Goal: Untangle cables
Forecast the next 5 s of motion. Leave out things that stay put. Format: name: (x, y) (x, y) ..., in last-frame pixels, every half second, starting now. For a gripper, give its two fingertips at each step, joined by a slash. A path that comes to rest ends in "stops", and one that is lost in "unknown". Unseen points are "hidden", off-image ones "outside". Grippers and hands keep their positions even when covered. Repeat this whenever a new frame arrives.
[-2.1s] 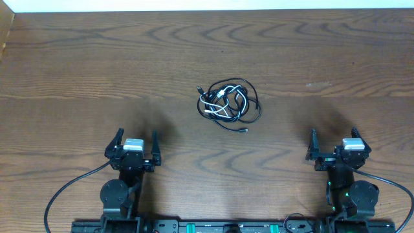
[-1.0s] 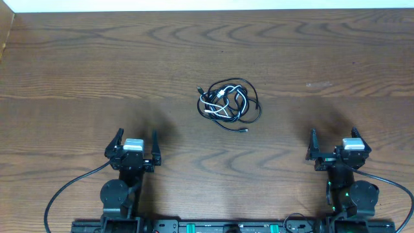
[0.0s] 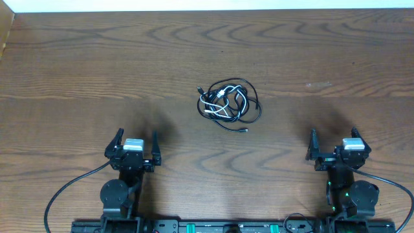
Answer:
robot's left gripper: (123, 130)/(154, 133) (121, 131)/(152, 132) (121, 131)/(152, 132) (121, 131)/(152, 132) (121, 131)/(152, 132) (124, 135)/(154, 135) (133, 130)/(162, 133) (135, 130)/(164, 133) (137, 129)/(168, 134) stops

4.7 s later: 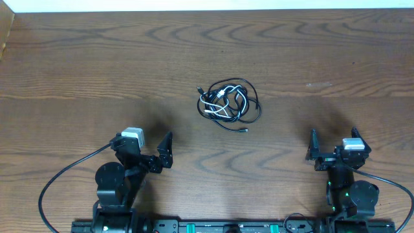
robot's left gripper: (139, 130)/(170, 133) (139, 130)/(170, 134) (139, 130)/(169, 133) (138, 129)/(169, 132) (133, 126)/(165, 128) (134, 117)/(166, 111) (137, 116)/(167, 109) (145, 119)/(174, 111) (154, 116)/(183, 109) (156, 119)/(184, 110) (155, 123)/(184, 113)

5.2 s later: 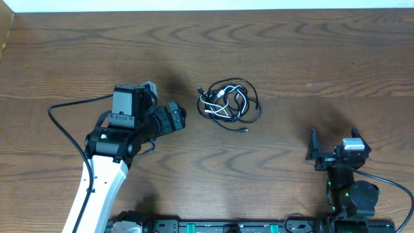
robot's left gripper: (156, 122)/(184, 113) (160, 110)/(189, 102) (171, 109)/(202, 103) (194, 108)/(224, 106) (194, 101)/(222, 105) (195, 103)/(219, 107) (206, 107)/(208, 107) (209, 114)/(211, 112) (198, 123)/(224, 113) (188, 86)/(218, 88) (190, 91)/(217, 99)

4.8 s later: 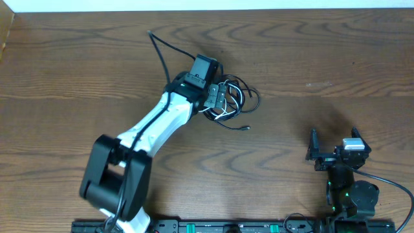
black cable: (228, 100) (226, 100) (224, 99) (223, 99) (218, 104) (217, 106) (217, 107) (214, 112) (219, 111) (230, 115) (238, 115)
white cable: (222, 100) (221, 100) (218, 101) (217, 103) (214, 108) (212, 109) (211, 109) (209, 116) (214, 115) (225, 119) (234, 117)
robot's left gripper: (188, 87)/(217, 93) (189, 92)/(214, 99) (202, 96)/(204, 96) (195, 108)/(214, 104) (188, 107)/(210, 107) (191, 100)/(216, 103) (203, 103)/(205, 104) (201, 108)/(202, 108) (205, 107)/(207, 107) (216, 113)/(218, 113) (222, 111)/(224, 110)

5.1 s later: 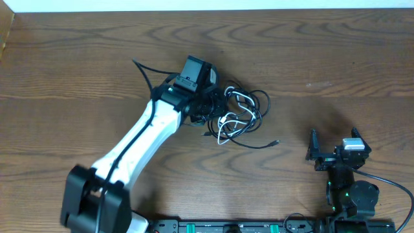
black cable: (239, 115) (241, 111) (240, 113) (234, 118) (229, 123) (223, 128) (221, 130) (228, 133) (225, 130) (242, 131) (244, 130)
white cable: (235, 116) (236, 112) (234, 113) (229, 119) (225, 125) (220, 131) (219, 133) (226, 137) (223, 131) (239, 131) (243, 129)
robot's left gripper: (224, 110)/(226, 109) (224, 106)/(226, 105) (224, 107)/(225, 107) (221, 116)/(223, 115) (215, 118)/(216, 116) (203, 126)/(205, 125) (203, 126)/(205, 125) (208, 133)/(210, 131) (206, 124)/(208, 123) (227, 123)/(229, 123) (236, 119)/(237, 119)
robot's right gripper: (313, 130)/(350, 129) (313, 130)/(350, 129) (313, 130)/(350, 129) (313, 130)/(350, 129) (313, 130)/(350, 129) (307, 131)/(344, 127) (306, 132)/(343, 127) (306, 131)/(343, 127) (276, 157)/(288, 142) (284, 139)/(289, 134) (265, 129)/(265, 130)

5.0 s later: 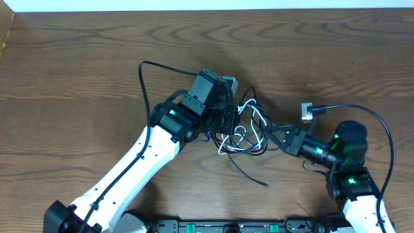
black cable: (244, 130) (263, 125) (260, 128) (256, 140) (255, 139) (253, 135) (229, 119) (236, 123) (249, 133) stops
white cable: (243, 129) (265, 124) (258, 128) (254, 144) (254, 143) (250, 140) (223, 125) (231, 130) (245, 141) stops
robot's left gripper: (236, 119)/(237, 119) (239, 118)/(240, 119) (218, 104)/(249, 109) (219, 107)/(242, 118) (229, 119)/(250, 131) (251, 114)/(253, 115) (210, 103)/(212, 103) (216, 107)/(218, 107) (233, 120)/(235, 120) stops
robot's right gripper: (265, 129)/(265, 130) (288, 123)/(288, 123) (273, 123)/(273, 123) (264, 132)/(264, 132) (265, 129)/(265, 129) (260, 133)/(260, 133) (277, 125)/(292, 133) (280, 126)/(302, 139) stops

